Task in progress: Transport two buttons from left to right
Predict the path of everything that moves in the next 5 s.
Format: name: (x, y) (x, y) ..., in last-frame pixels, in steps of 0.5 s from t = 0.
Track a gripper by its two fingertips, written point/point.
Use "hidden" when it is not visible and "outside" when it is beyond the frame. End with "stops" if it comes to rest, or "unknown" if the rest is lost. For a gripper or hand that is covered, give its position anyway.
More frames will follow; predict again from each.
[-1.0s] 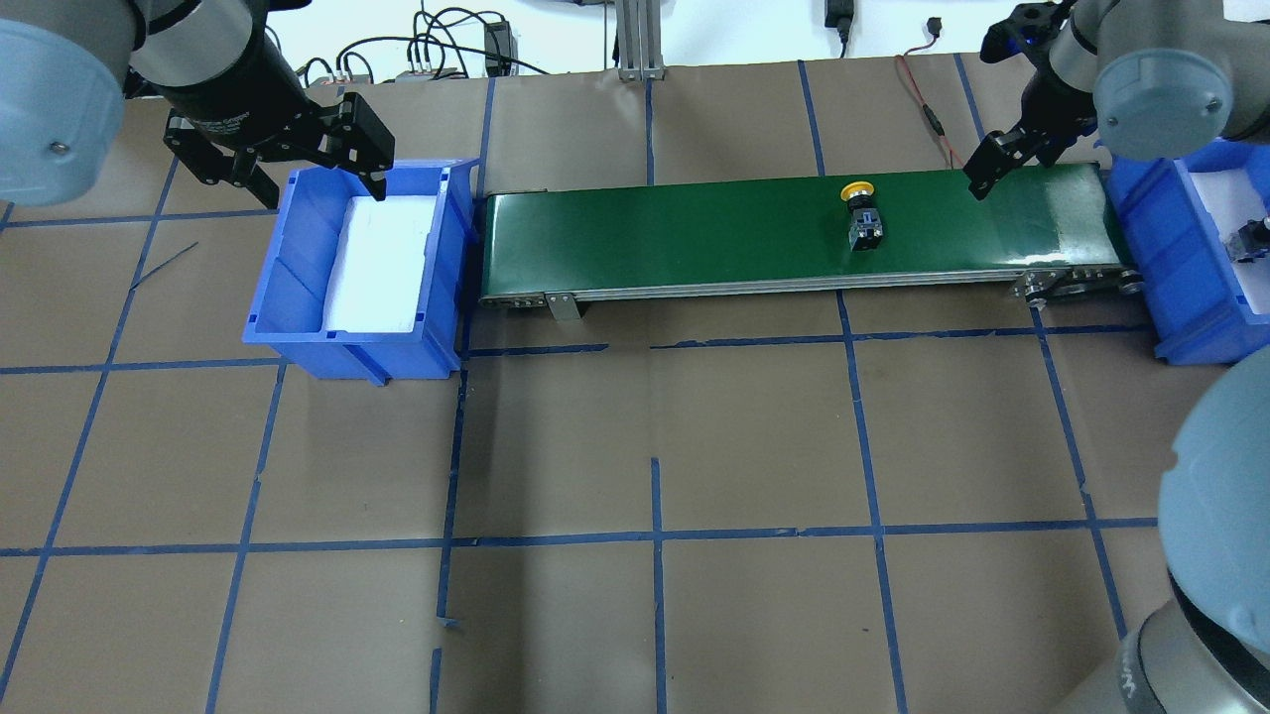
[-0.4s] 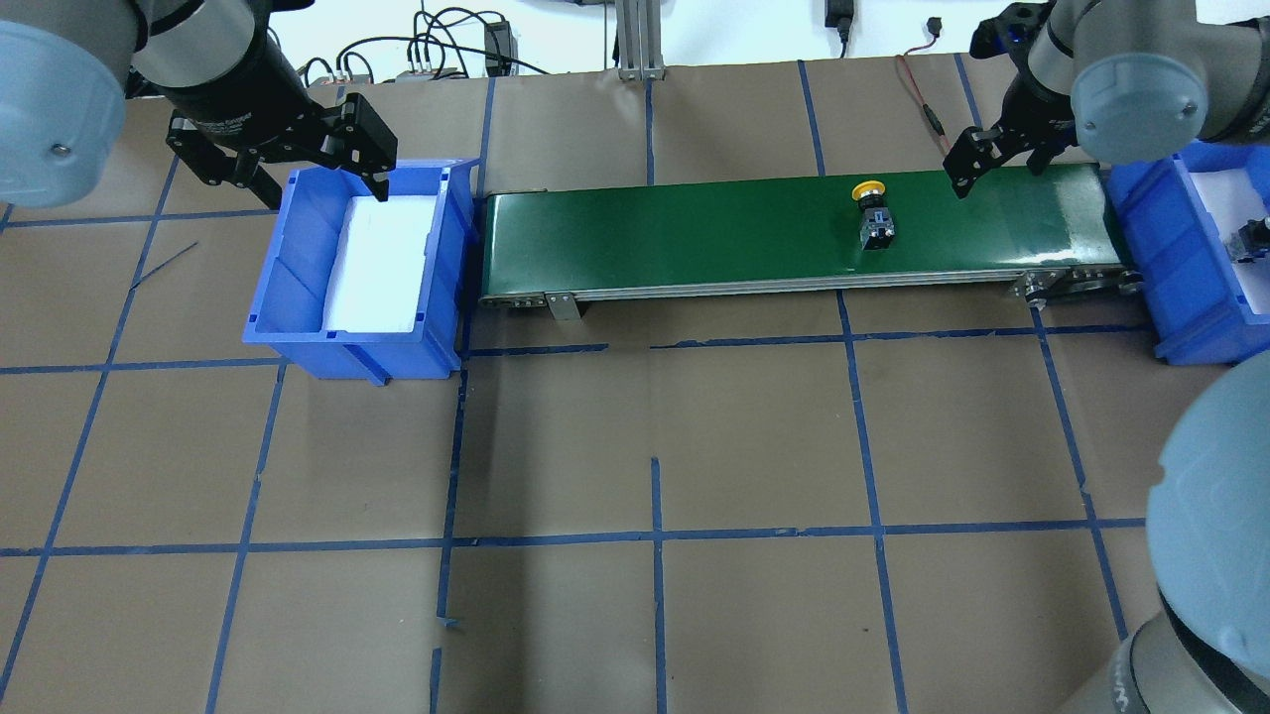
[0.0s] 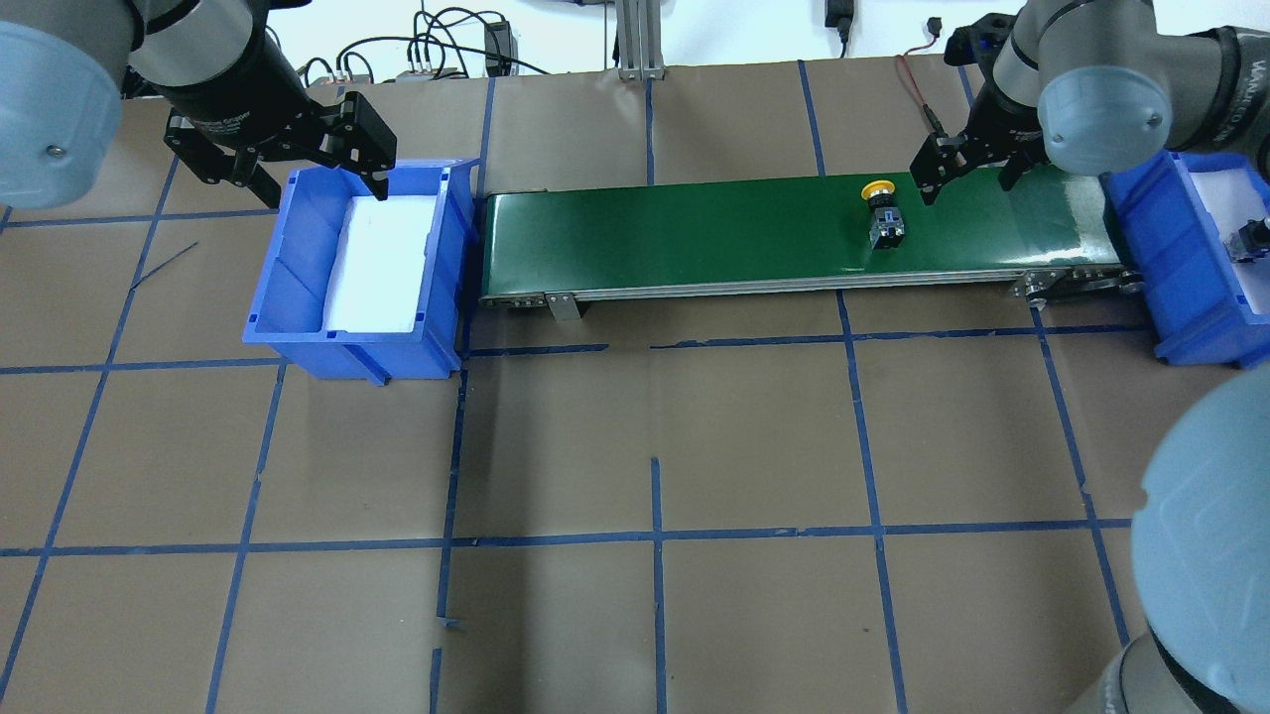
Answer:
yellow-capped black push button: (883, 214) (895, 214) (906, 214) (930, 209) (1015, 180) (1175, 154) (1262, 167) hidden hidden hidden hidden
robot's right gripper: (932, 197)/(1004, 183) (896, 213)/(966, 201) (890, 227)/(952, 216) (903, 232)/(944, 225) (998, 203)/(1026, 200) (1204, 156)/(1234, 151) (1260, 215)/outside (1230, 254)/(1254, 252) (1228, 257)/(1264, 254) (1256, 222)/outside (1193, 208)/outside

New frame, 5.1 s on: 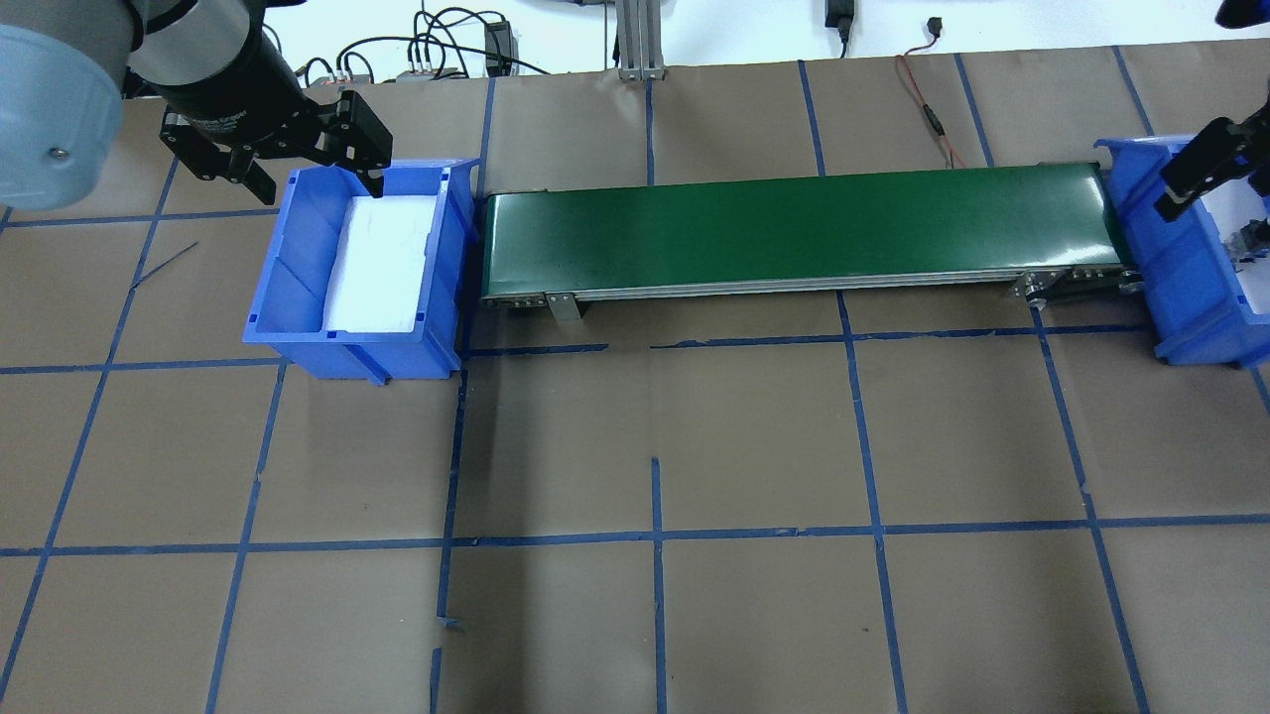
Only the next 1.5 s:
robot's right gripper: (1167, 210)/(1255, 187) (986, 204)/(1085, 183) (889, 215)/(991, 199) (884, 215)/(986, 200)

